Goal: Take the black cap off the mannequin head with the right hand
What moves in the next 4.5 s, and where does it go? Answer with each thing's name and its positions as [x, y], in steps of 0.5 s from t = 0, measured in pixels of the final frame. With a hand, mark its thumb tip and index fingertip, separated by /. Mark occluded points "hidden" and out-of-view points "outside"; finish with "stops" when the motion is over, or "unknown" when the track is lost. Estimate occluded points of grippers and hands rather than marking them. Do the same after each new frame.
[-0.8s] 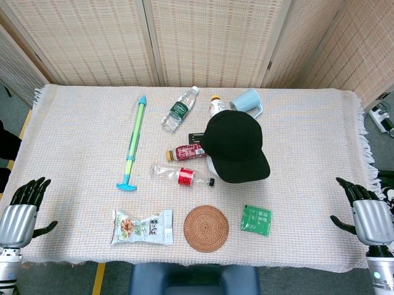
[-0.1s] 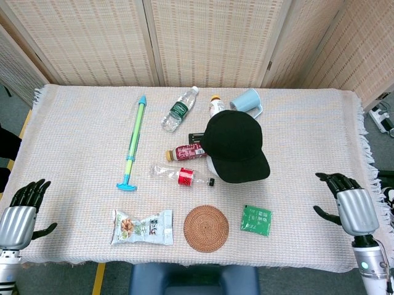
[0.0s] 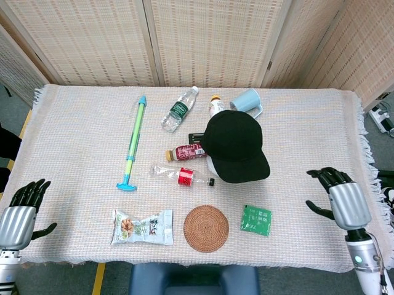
black cap: [235, 146] [235, 146] [234, 144] [235, 133] [244, 120] [265, 114] [282, 135] [284, 152] [280, 160] [278, 165]
left robot hand: [56, 224]/[50, 182] [54, 225]/[48, 183] [54, 226]/[48, 183] [57, 225]/[50, 182] [61, 223]/[56, 180] [65, 221]/[61, 178] stops
right robot hand: [307, 202]/[307, 172] [259, 183]/[260, 161] [257, 176]/[256, 164] [263, 158]/[263, 152] [268, 134]/[270, 126] [282, 124]/[285, 112] [296, 144]/[297, 132] [290, 164]/[289, 154] [294, 178]/[294, 152] [303, 187]/[305, 144]

